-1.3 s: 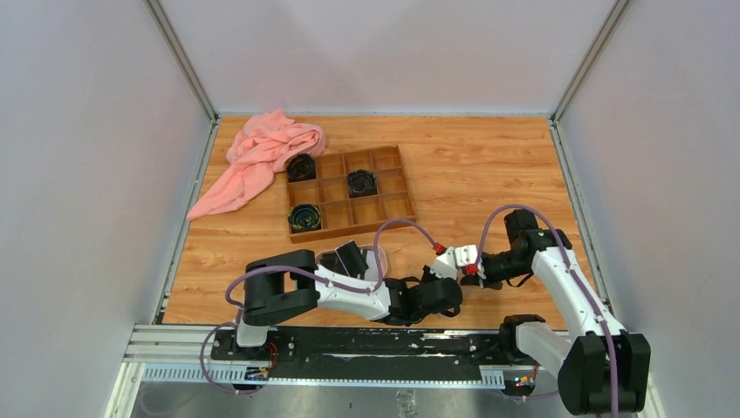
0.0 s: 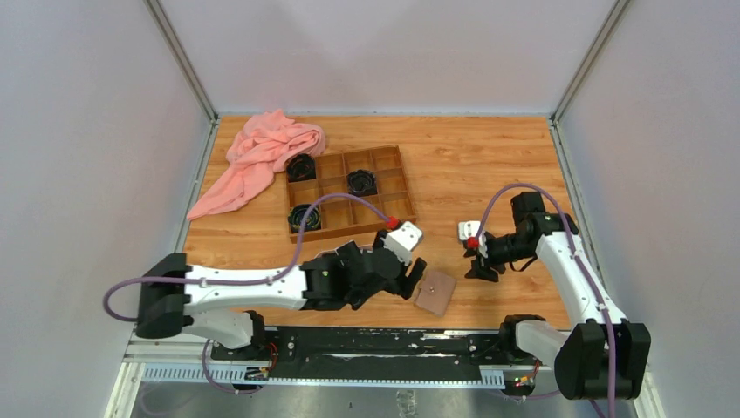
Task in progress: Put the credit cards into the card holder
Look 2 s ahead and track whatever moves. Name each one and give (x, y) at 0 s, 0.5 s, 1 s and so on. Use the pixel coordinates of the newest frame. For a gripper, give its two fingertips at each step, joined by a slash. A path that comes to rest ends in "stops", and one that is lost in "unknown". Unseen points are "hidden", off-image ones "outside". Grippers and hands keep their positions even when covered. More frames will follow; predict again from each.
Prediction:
robot's left gripper: (400, 255)/(422, 272) (302, 192)/(334, 199) (285, 205)/(315, 213) (284, 213)/(313, 223) (283, 215)/(313, 224)
robot's right gripper: (466, 276)/(464, 257) (480, 228)/(499, 201) (495, 202)/(524, 185) stops

